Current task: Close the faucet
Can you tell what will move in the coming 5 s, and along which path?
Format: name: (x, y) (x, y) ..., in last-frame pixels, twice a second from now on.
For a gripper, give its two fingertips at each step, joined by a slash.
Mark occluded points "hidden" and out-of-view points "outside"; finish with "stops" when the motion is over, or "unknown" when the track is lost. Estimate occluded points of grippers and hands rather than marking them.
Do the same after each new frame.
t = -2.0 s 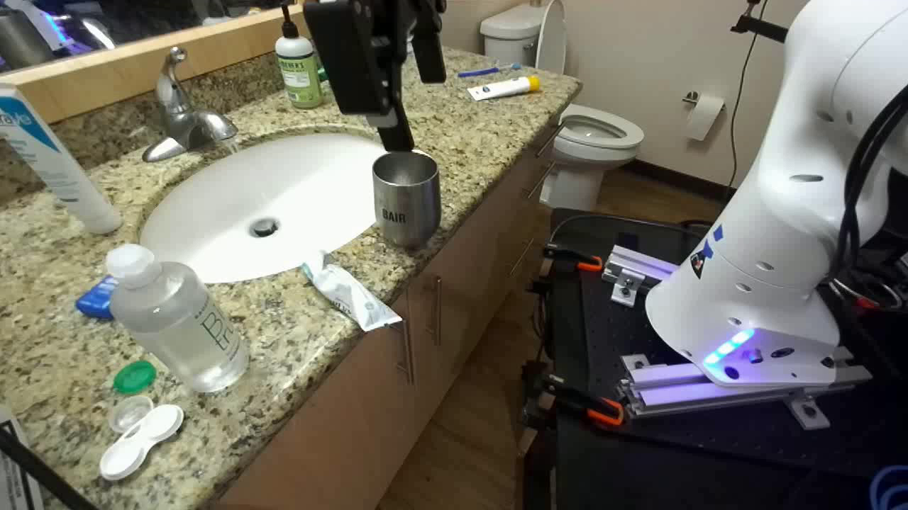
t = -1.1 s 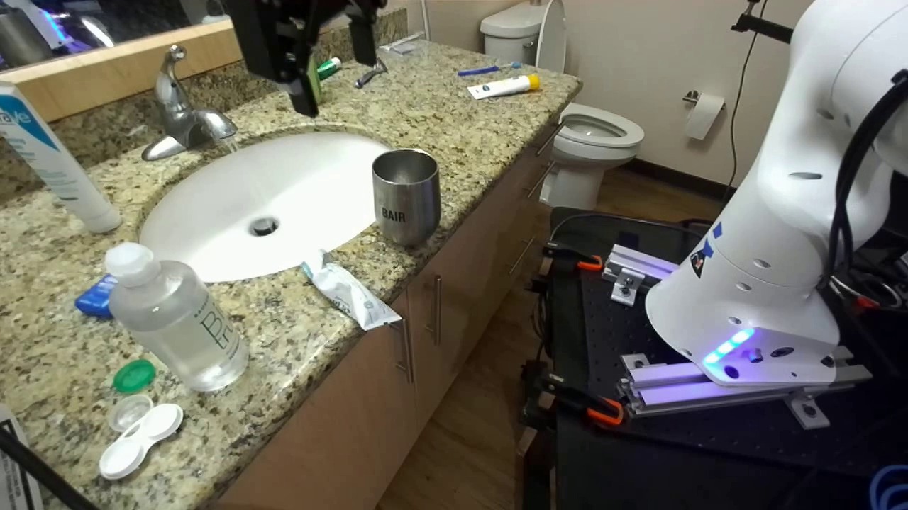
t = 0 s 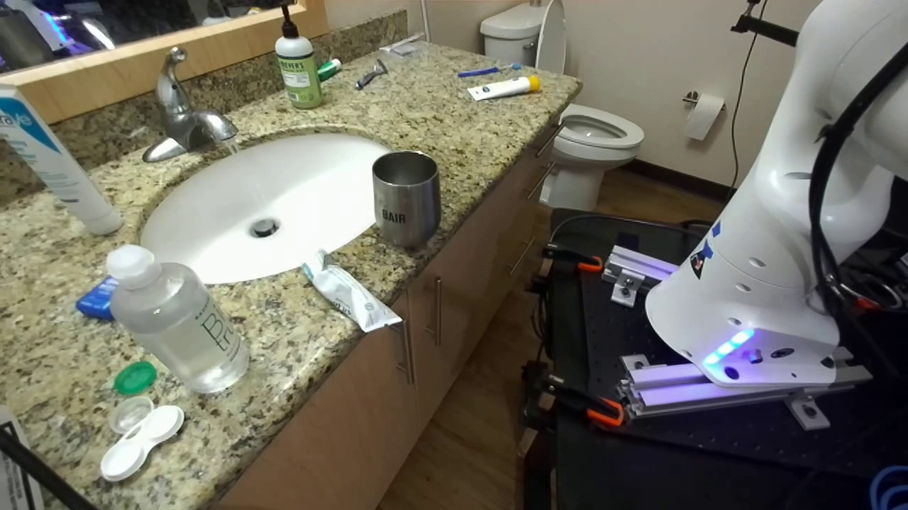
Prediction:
gripper: outside outside (246, 4)/outside (231, 18)/outside (238, 45)/(169, 25) (236, 48)/(169, 28) (240, 55)/(175, 36) (262, 76)/(203, 63) (238, 70)/(175, 54) (225, 76)/(160, 60) (241, 92)/(178, 81)

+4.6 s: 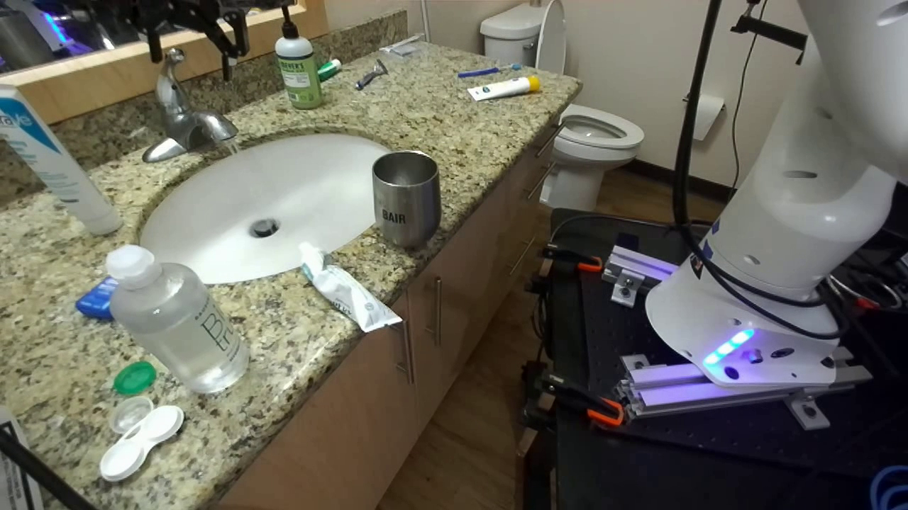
gripper: (226, 76)/(161, 60) (244, 94)/(182, 84) (234, 89)/(172, 75) (229, 80)/(166, 73) (213, 67)/(148, 65) (210, 56)/(143, 52) (218, 51)/(151, 45) (236, 59)/(174, 54) (247, 64)/(187, 63) (298, 124)/(251, 134) (262, 86)/(214, 99)

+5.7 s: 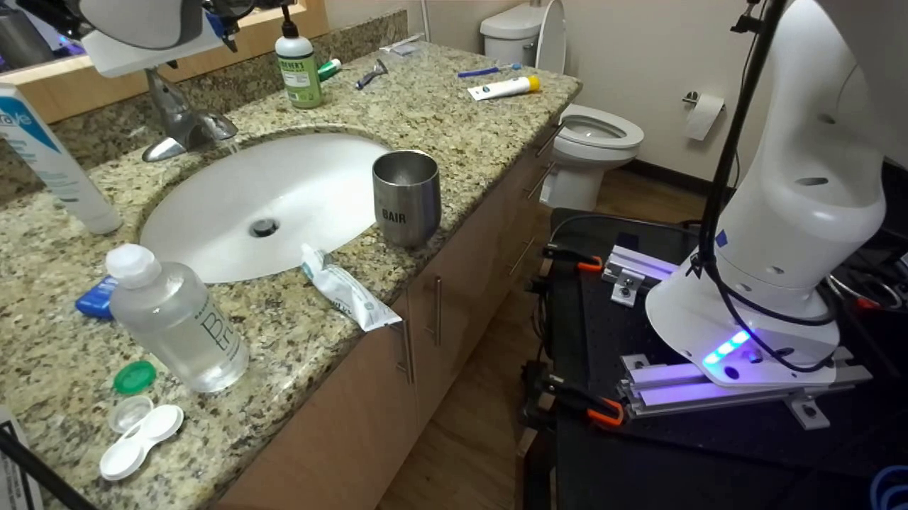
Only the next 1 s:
gripper: (227, 44)/(173, 61) (225, 45)/(172, 67) (237, 49)/(193, 81)

